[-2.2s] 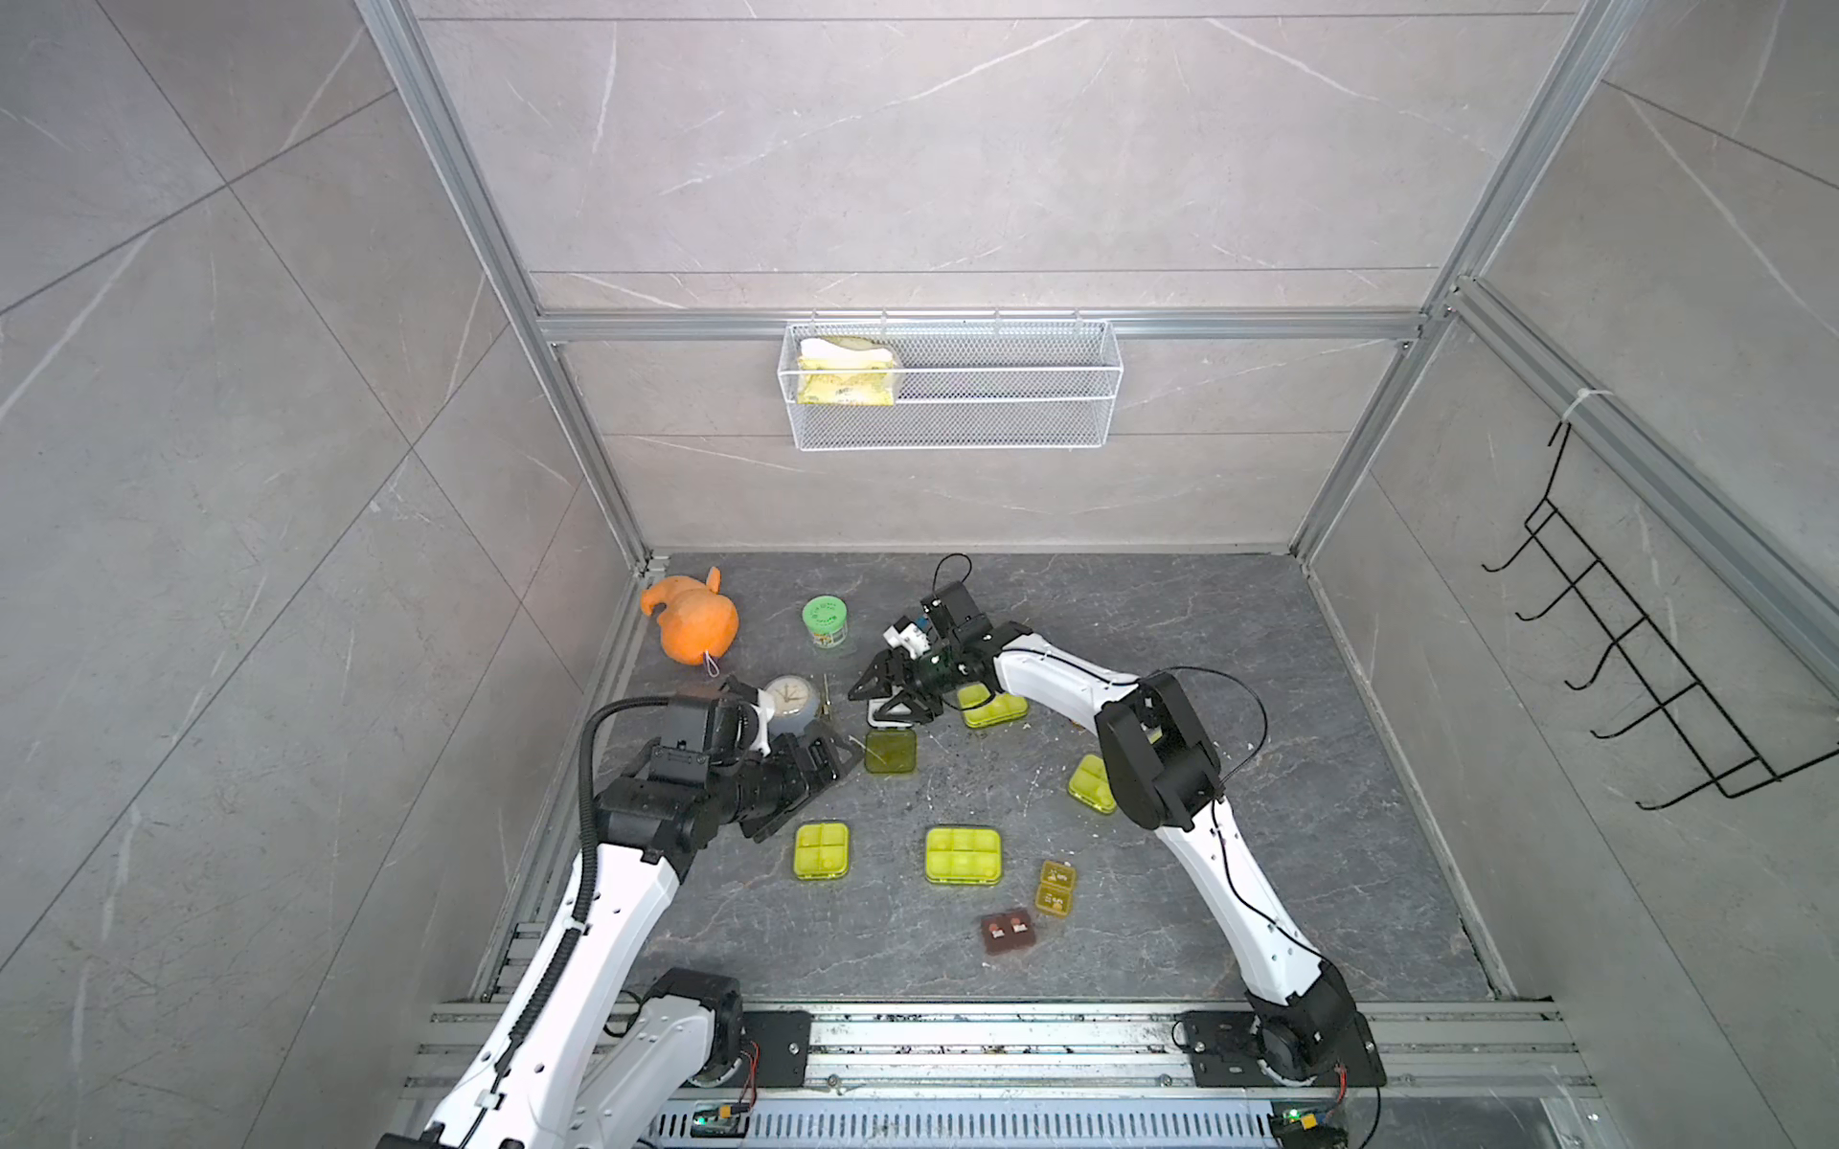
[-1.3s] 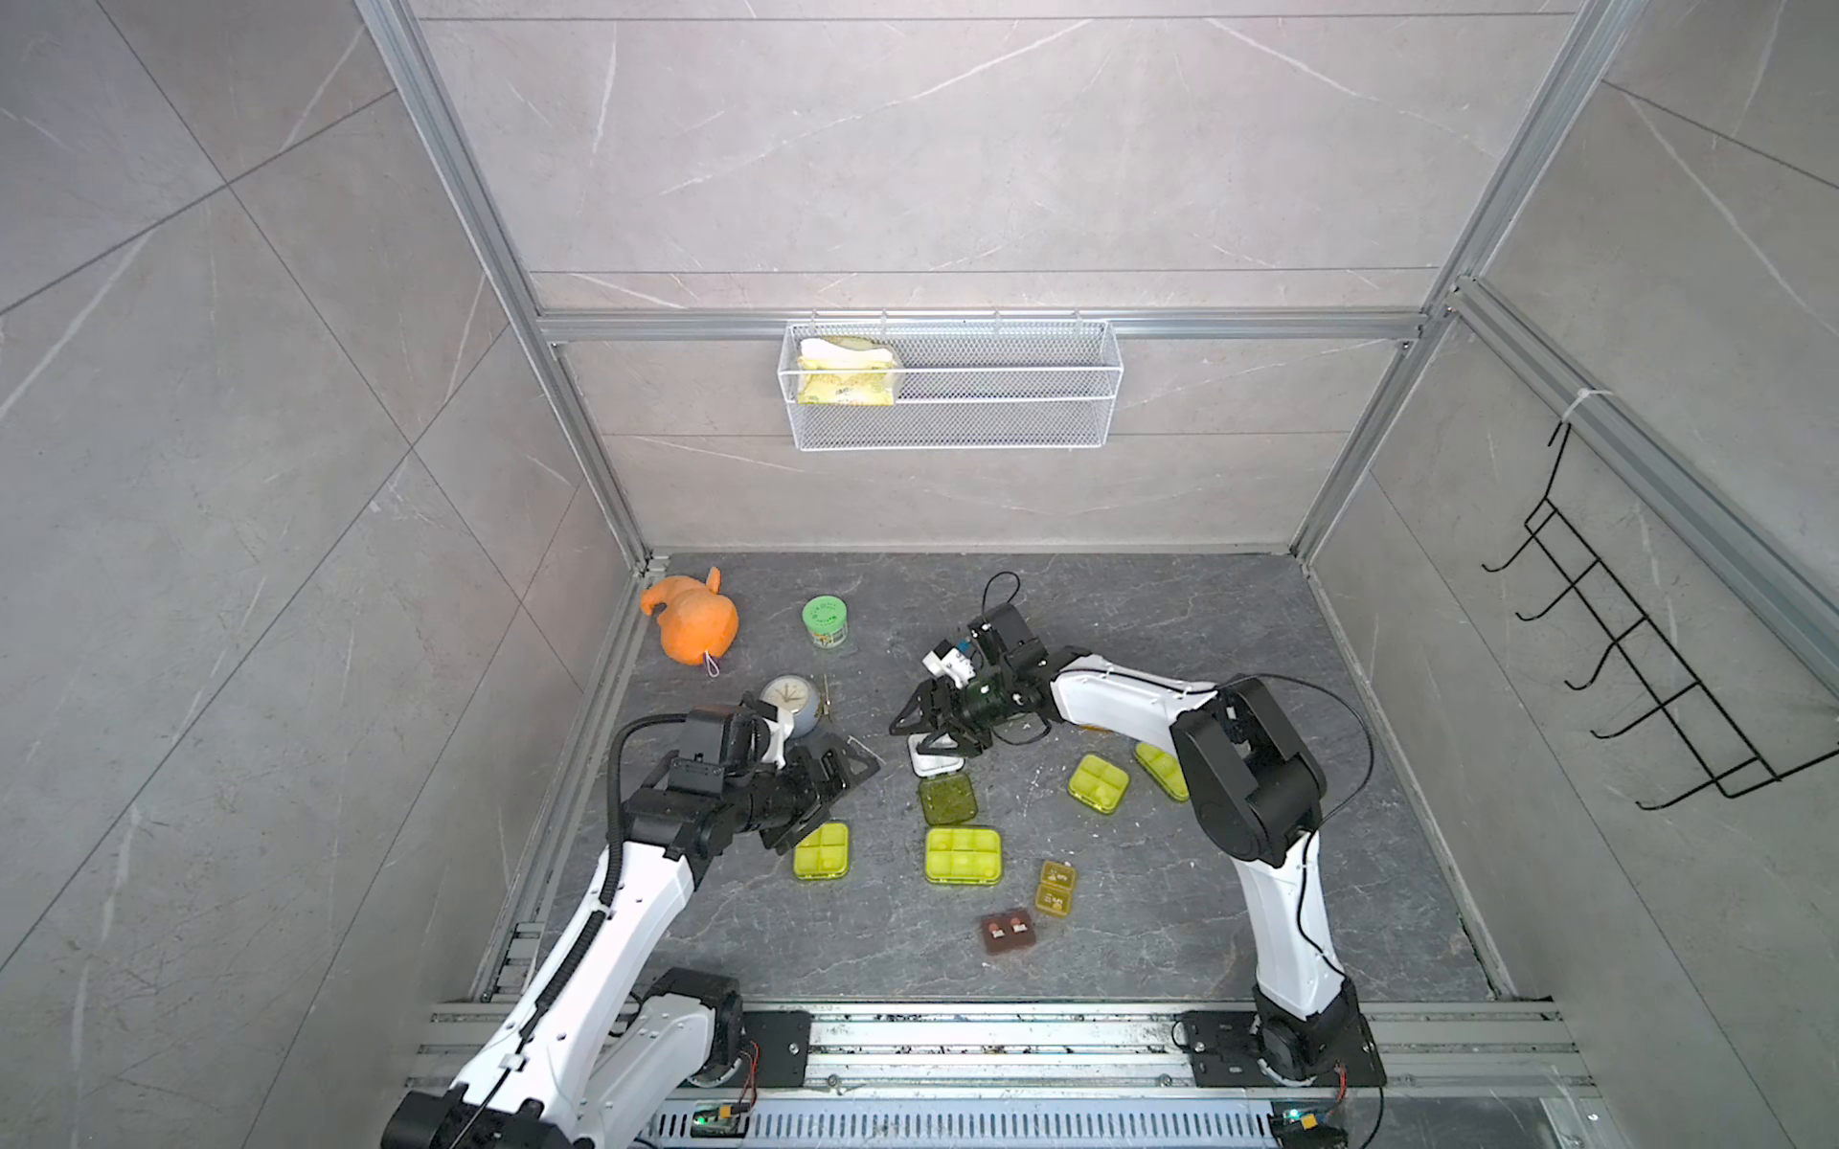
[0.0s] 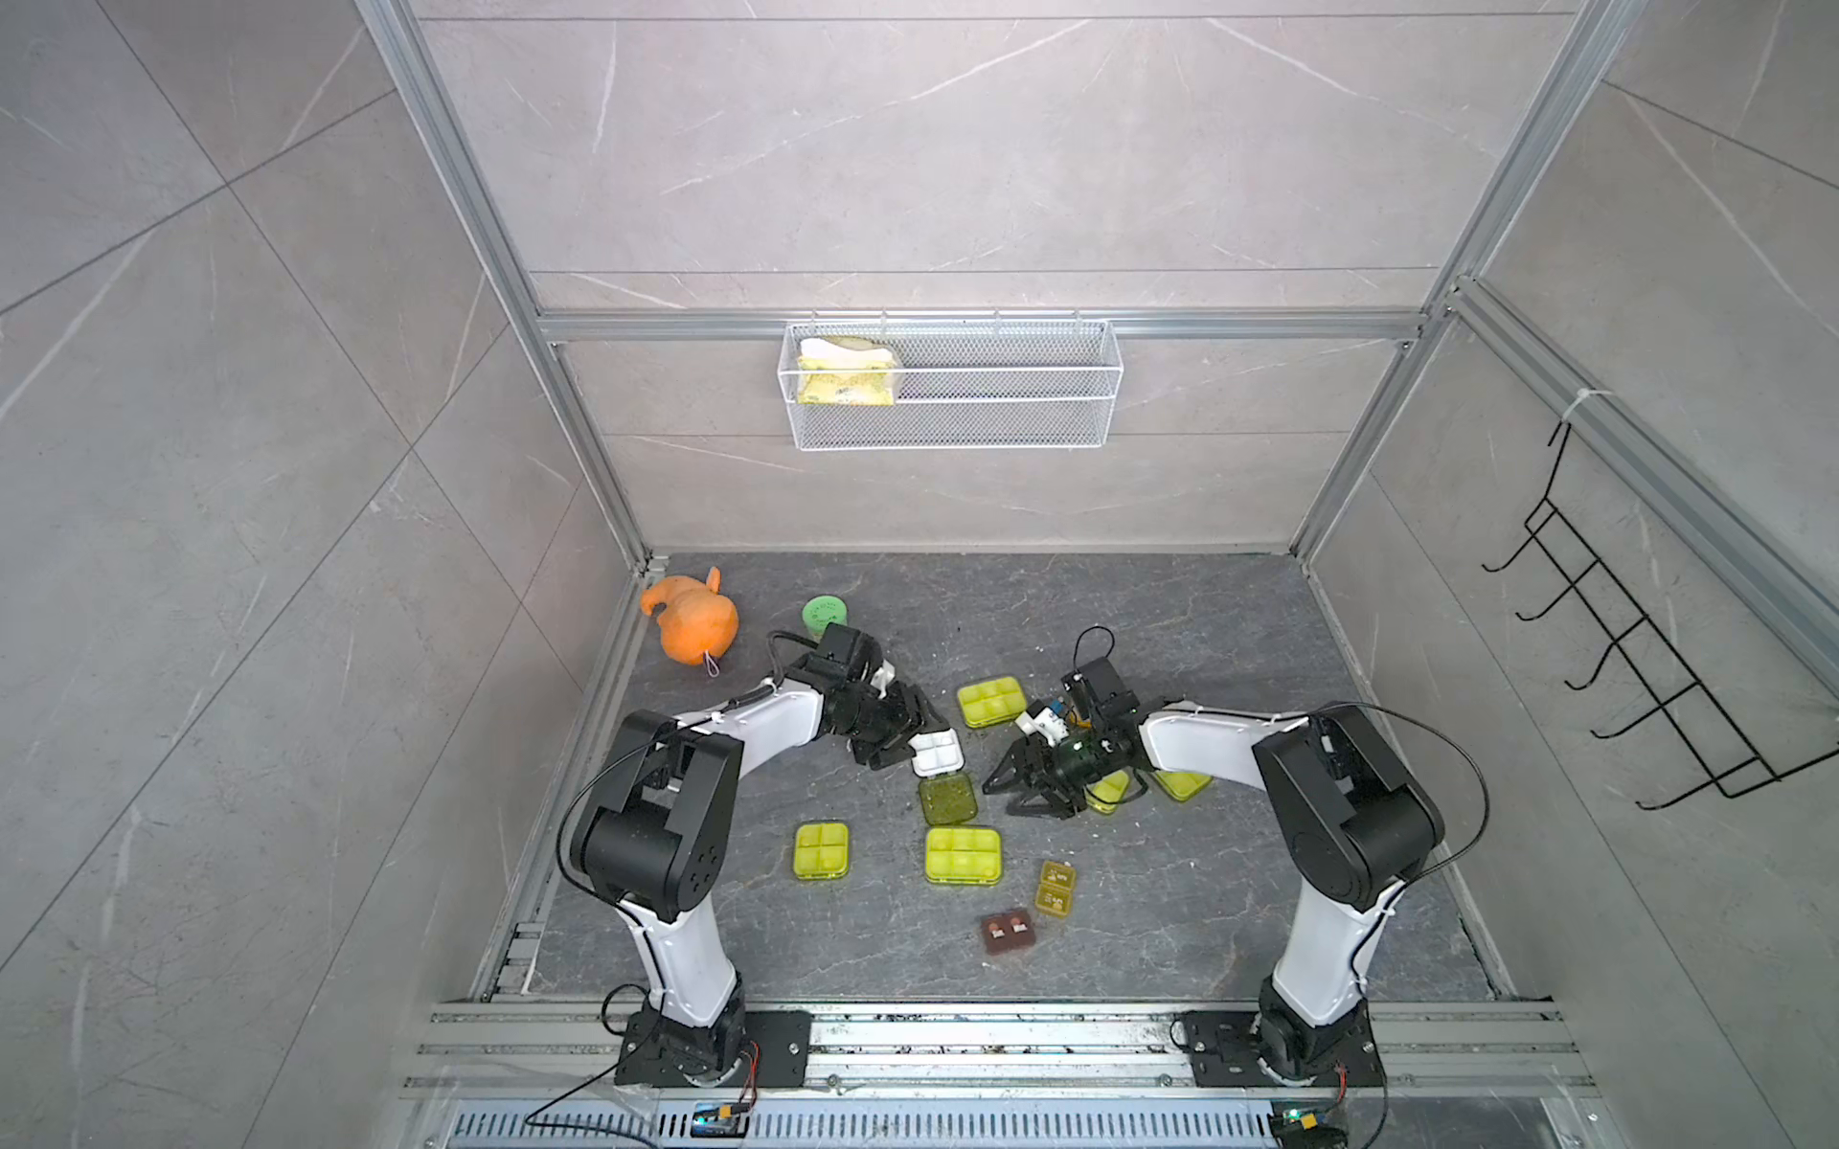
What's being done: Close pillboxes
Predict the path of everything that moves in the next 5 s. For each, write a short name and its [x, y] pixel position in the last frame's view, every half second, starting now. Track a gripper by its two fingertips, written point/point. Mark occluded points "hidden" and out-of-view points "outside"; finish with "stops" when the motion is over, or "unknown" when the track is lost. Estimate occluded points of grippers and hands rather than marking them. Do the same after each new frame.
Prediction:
robot's right gripper: [983, 791]/[1009, 811] [972, 793]/[995, 813] [960, 789]/[981, 810] [944, 780]/[962, 804] [955, 793]/[980, 813] [954, 799]/[976, 818] [949, 799]/[967, 821] [939, 779]/[955, 803] [933, 764]/[949, 789] [930, 757]/[947, 782] [926, 747]/[943, 772]

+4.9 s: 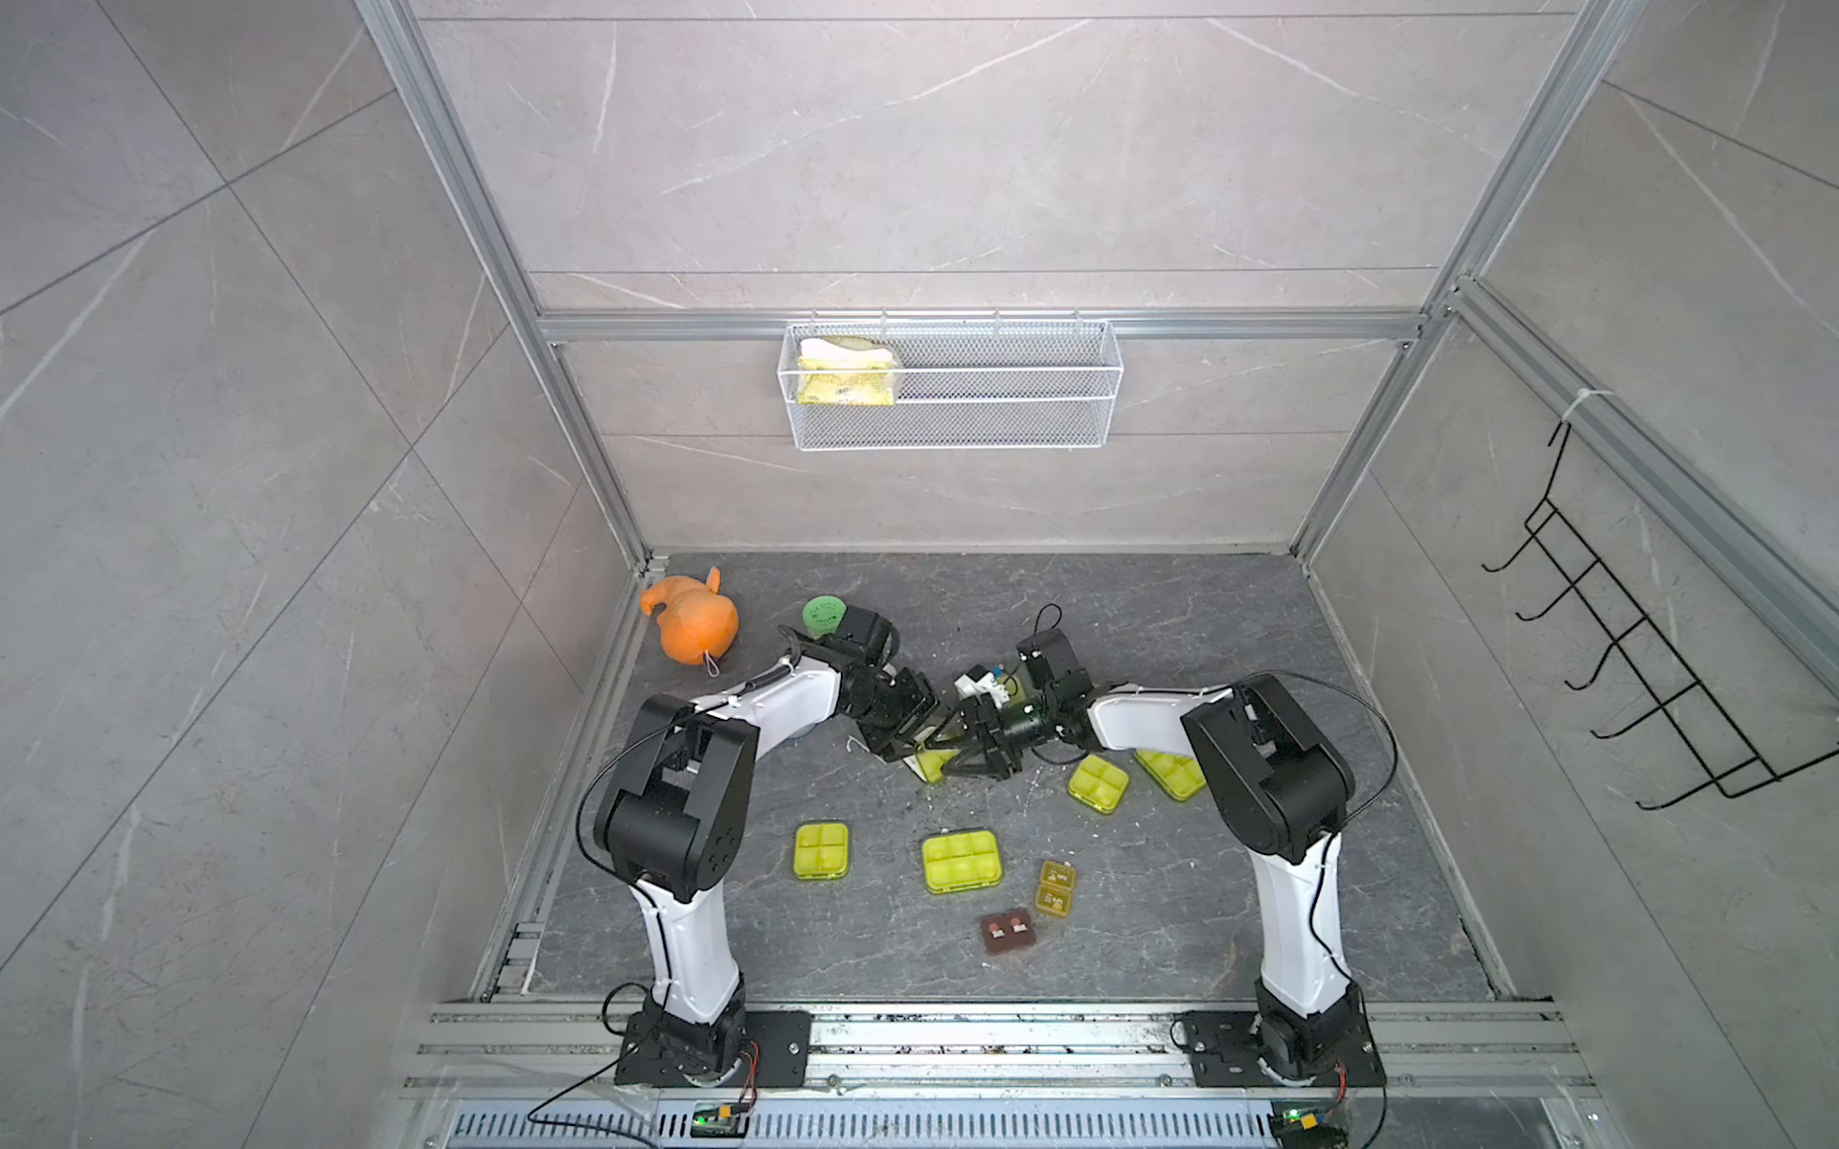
robot's left gripper: [926, 748]/[955, 717] [919, 740]/[952, 707] [914, 734]/[948, 699] [904, 726]/[941, 688] [896, 740]/[933, 701] [882, 742]/[919, 702] [862, 753]/[898, 711] [849, 759]/[884, 715] [845, 759]/[881, 716] [845, 761]/[880, 717] [866, 776]/[904, 732]
robot's right gripper: [925, 746]/[942, 770] [923, 739]/[940, 764] [920, 733]/[939, 759] [914, 719]/[933, 744] [919, 726]/[937, 749] [917, 723]/[929, 736] [912, 728]/[918, 734] [907, 739]/[912, 744] [908, 745]/[912, 749] [904, 739]/[912, 748] [925, 719]/[947, 729]

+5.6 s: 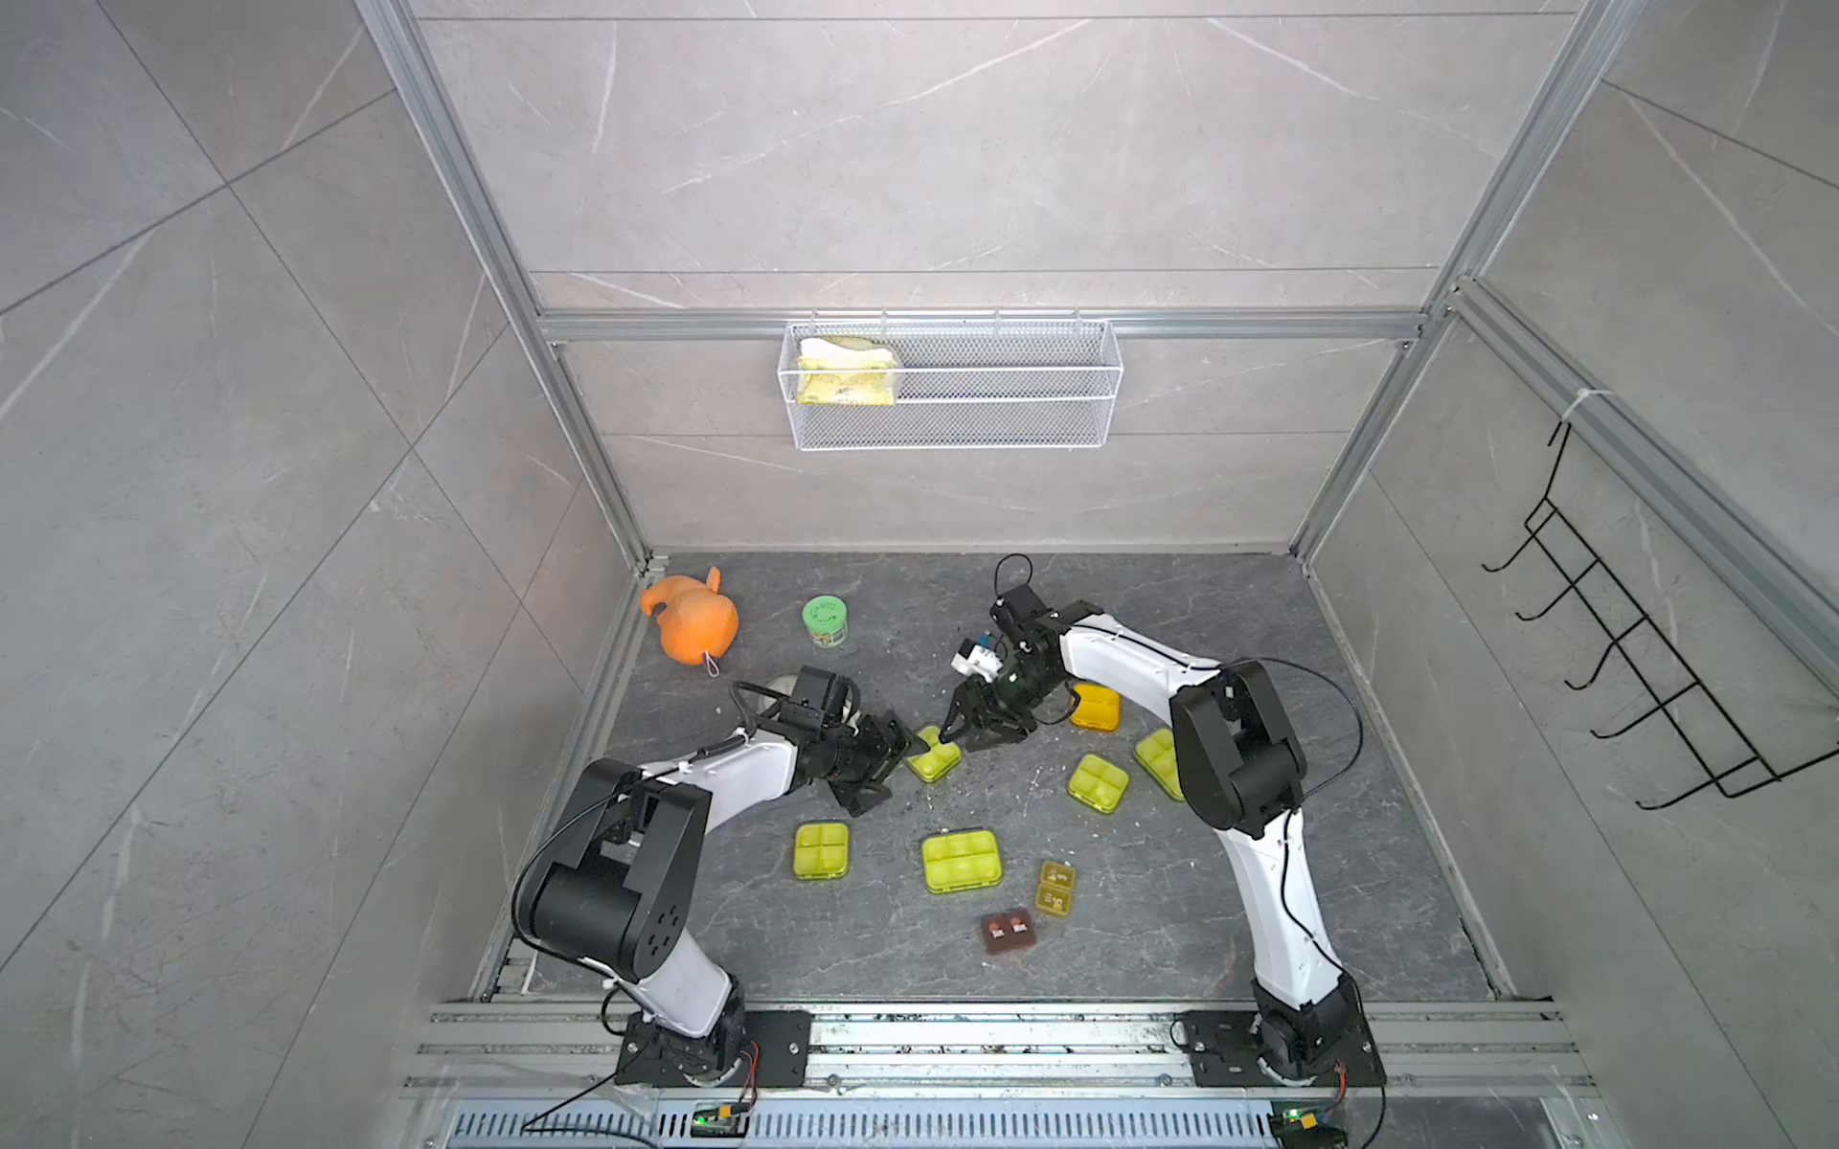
small white pillbox with yellow-green lid: [931, 753] [929, 754] [930, 752] [931, 745] [931, 737] [938, 731] [945, 689] [951, 649] [938, 648] stops
robot's left gripper: [891, 791]/[926, 748] [900, 777]/[930, 739] [908, 764]/[933, 731] [910, 764]/[932, 733] [914, 764]/[934, 734] [896, 772]/[921, 731] [899, 708]/[926, 661] [907, 653]/[916, 610] [936, 647]/[940, 621] stops
robot's right gripper: [942, 741]/[968, 748] [935, 748]/[960, 757] [932, 758]/[952, 770] [930, 754]/[945, 765] [928, 746]/[937, 752] [932, 743]/[940, 750] [945, 700]/[951, 708] [950, 663]/[952, 671] [935, 660]/[937, 669] stops

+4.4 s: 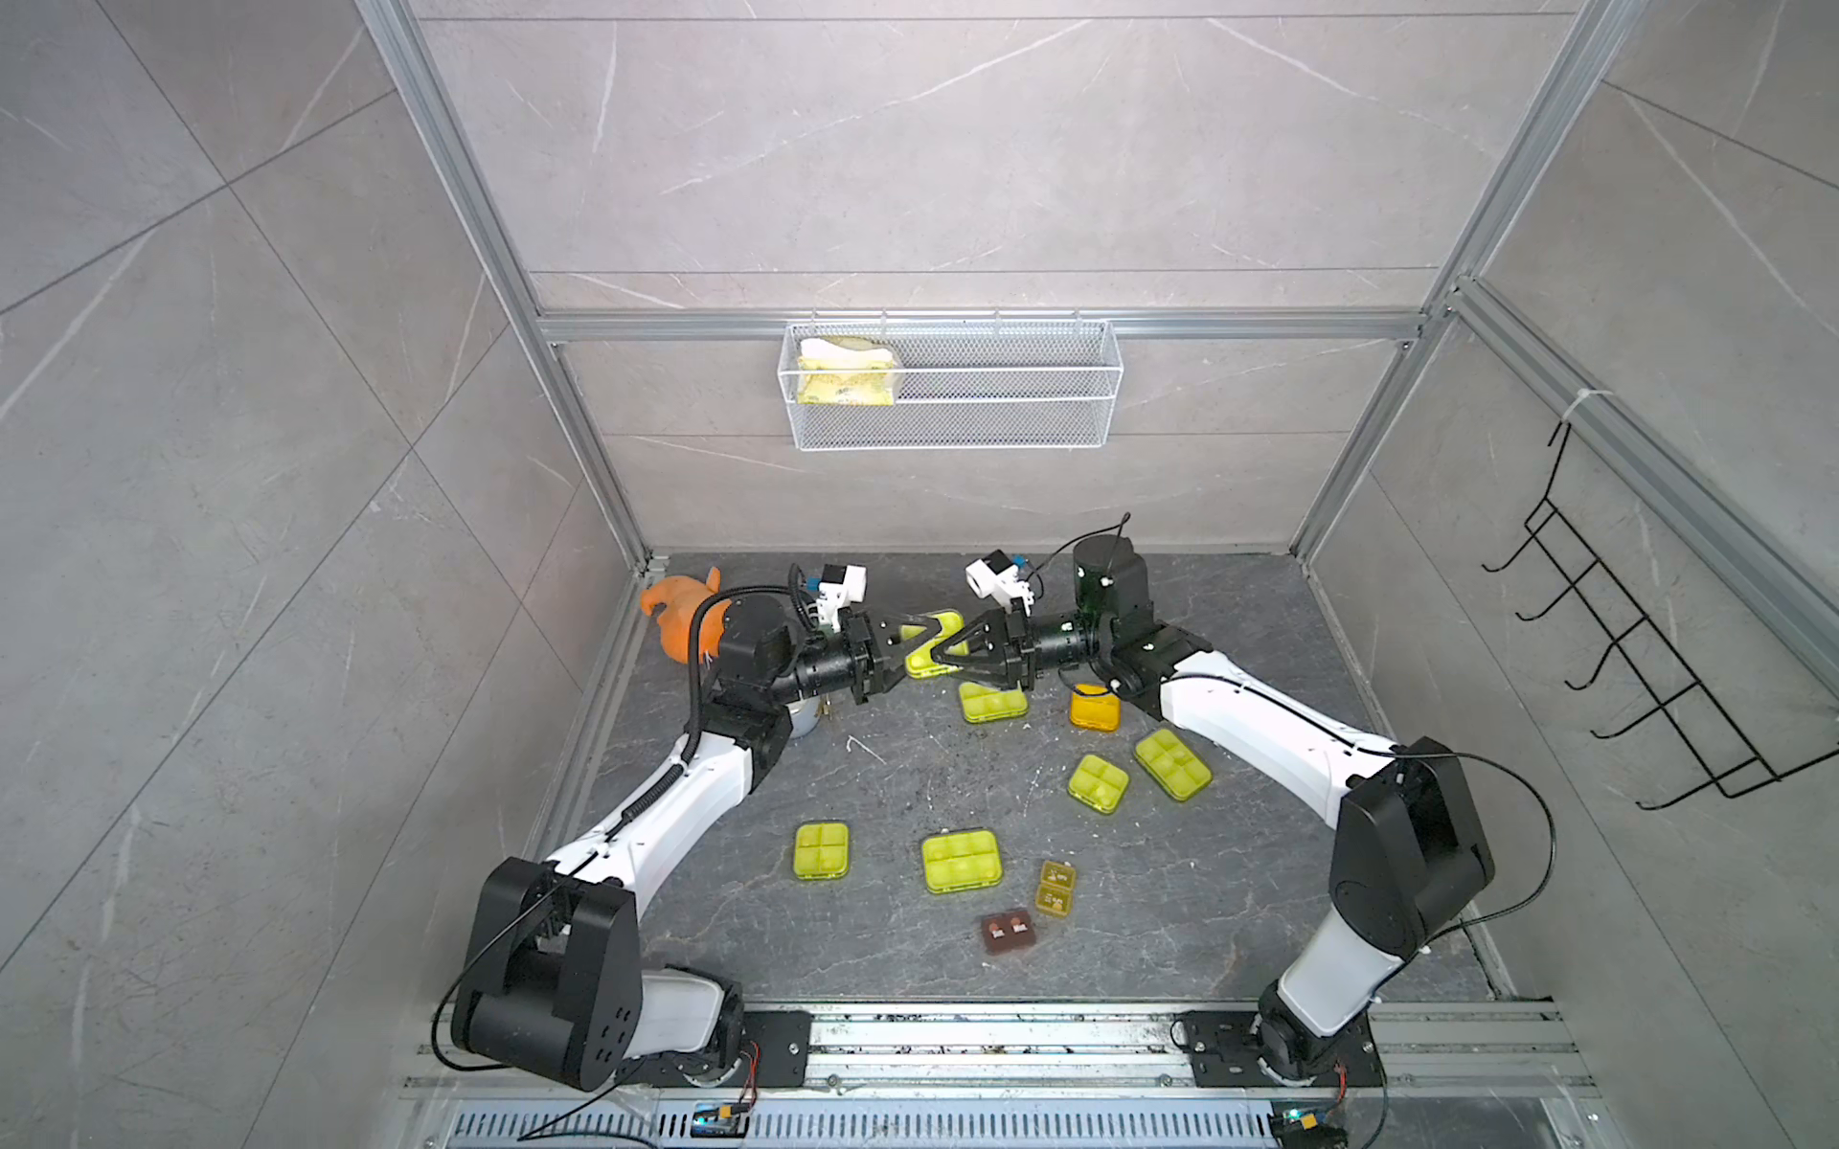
small white pillbox with yellow-green lid: [934, 643] [934, 643] [937, 682] [940, 720] [942, 758] [969, 764] [984, 762] stops
robot's left gripper: [937, 642]/[940, 627] [937, 637]/[939, 627] [927, 656]/[930, 646] [897, 737]/[905, 725] [943, 752]/[954, 743] [969, 759]/[980, 751] [965, 767]/[987, 751] [963, 769]/[988, 750] [957, 739]/[988, 716] [935, 710]/[975, 687] [856, 700]/[906, 680]
robot's right gripper: [932, 658]/[934, 666] [929, 651]/[934, 670] [947, 645]/[953, 666] [1028, 676]/[1050, 692] [1058, 722]/[1086, 732] [1069, 738]/[1099, 746] [1067, 741]/[1096, 750] [1064, 741]/[1094, 750] [1057, 727]/[1086, 737] [1043, 700]/[1089, 713] [1059, 676]/[1111, 677]

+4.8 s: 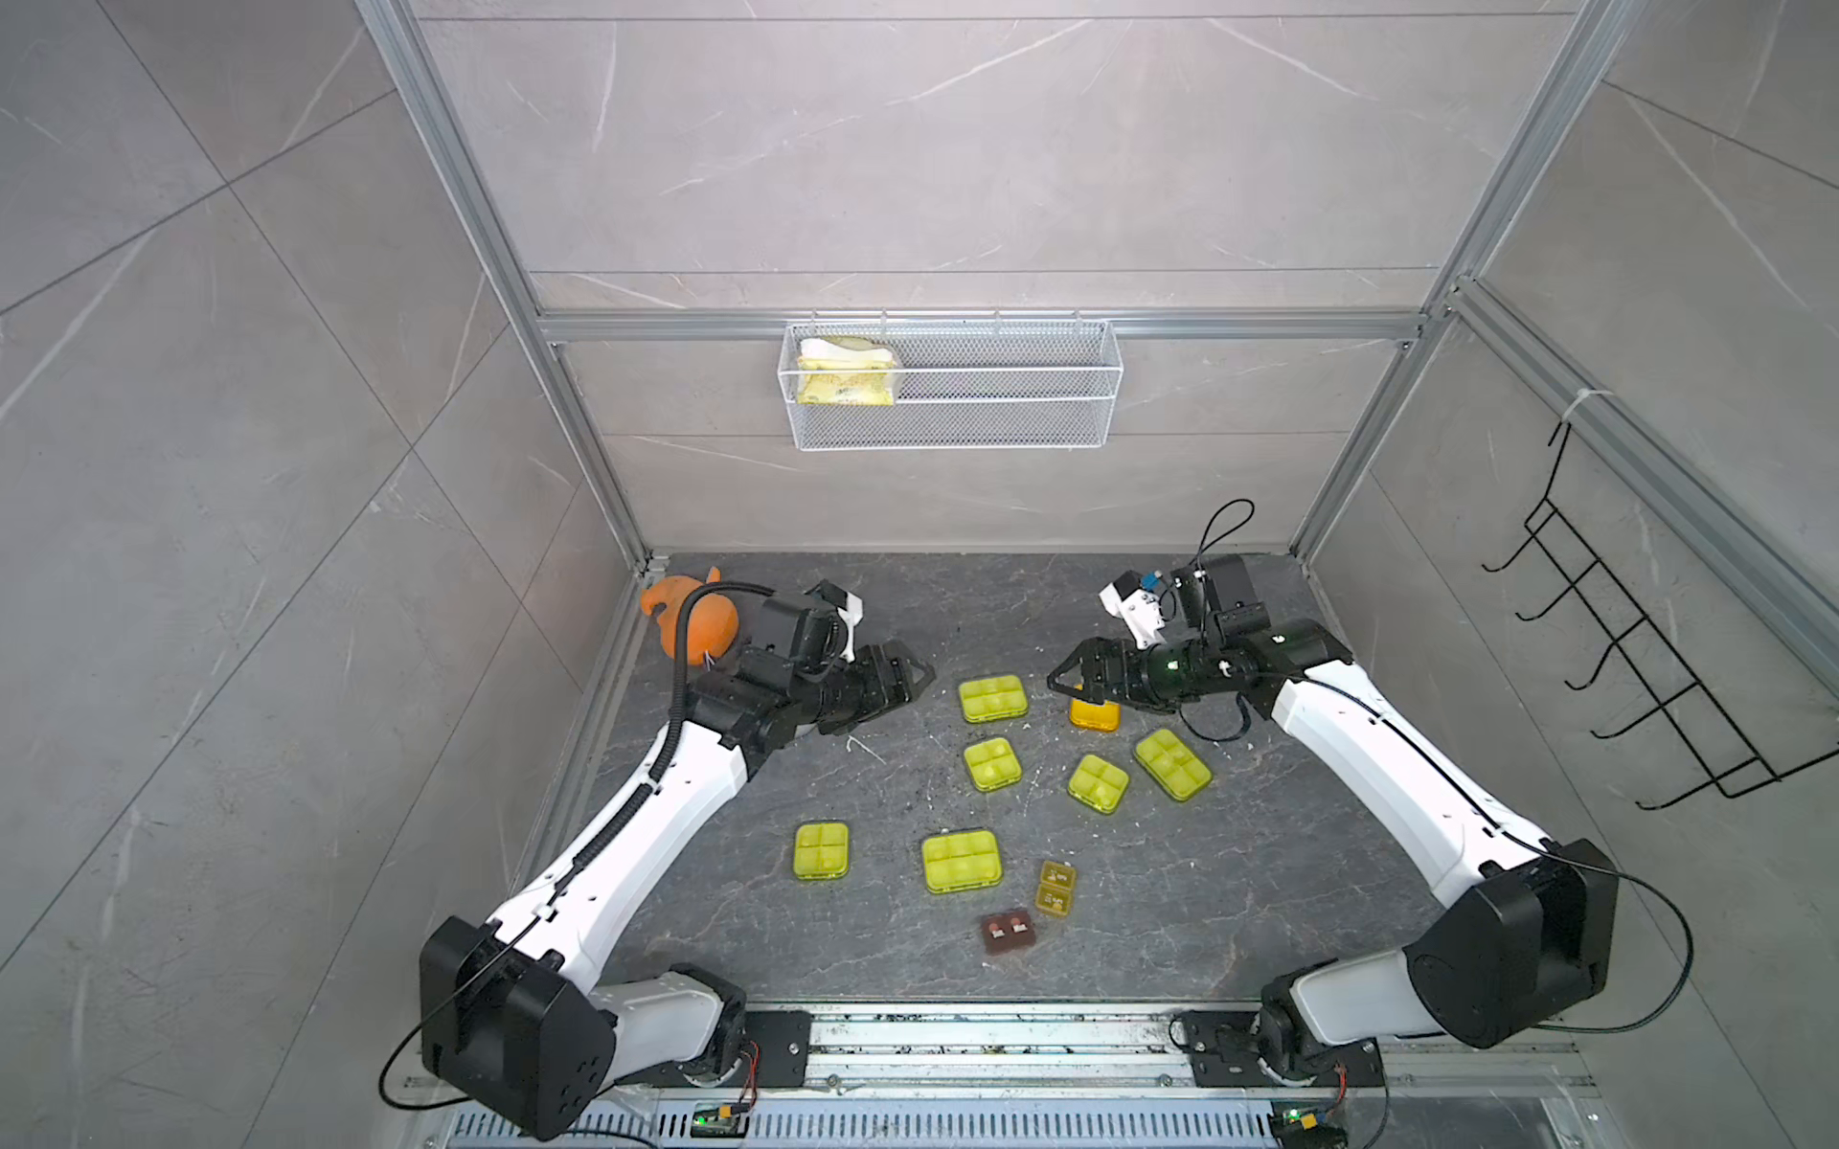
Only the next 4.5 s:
robot's left gripper: [886, 697]/[932, 674] [806, 701]/[875, 688] [758, 707]/[833, 694] [730, 742]/[802, 721] [701, 741]/[771, 720] [697, 722]/[764, 711] stops
robot's right gripper: [1050, 682]/[1100, 691] [1076, 664]/[1131, 653] [1100, 708]/[1161, 683] [1131, 708]/[1197, 698] [1155, 705]/[1218, 703] stops

